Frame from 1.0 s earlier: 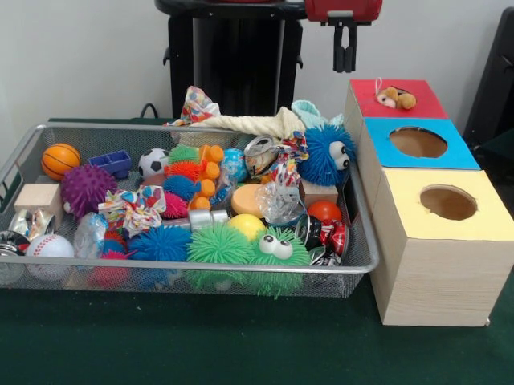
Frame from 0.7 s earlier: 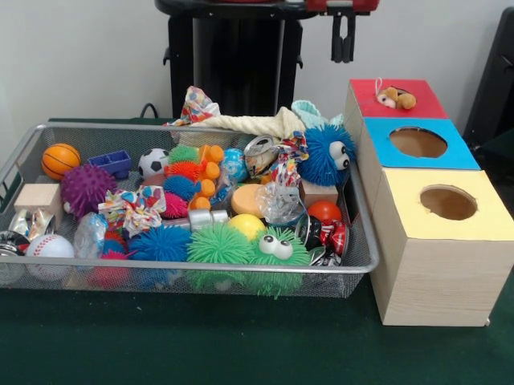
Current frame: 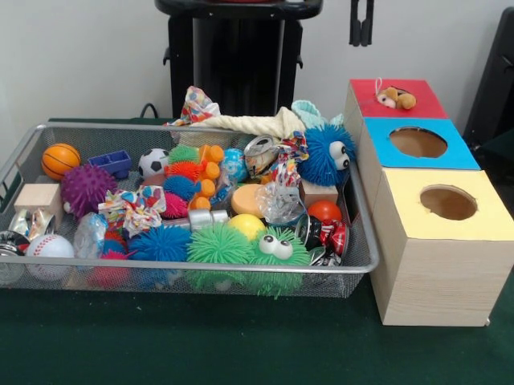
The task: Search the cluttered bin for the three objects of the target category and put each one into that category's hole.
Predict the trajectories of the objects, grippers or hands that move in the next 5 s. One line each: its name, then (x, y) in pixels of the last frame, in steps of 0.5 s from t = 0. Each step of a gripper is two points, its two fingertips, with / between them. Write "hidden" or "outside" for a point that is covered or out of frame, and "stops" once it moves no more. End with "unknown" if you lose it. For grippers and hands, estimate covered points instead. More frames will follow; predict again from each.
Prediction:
gripper: (362, 40)/(362, 40) (377, 43)/(377, 43) (366, 57)/(366, 57) (361, 66)/(361, 66) (365, 71)/(365, 71) (367, 81)/(367, 81) (380, 89)/(380, 89) (386, 86)/(386, 86) (382, 87)/(382, 87) (378, 92)/(378, 92) (374, 101)/(374, 101)

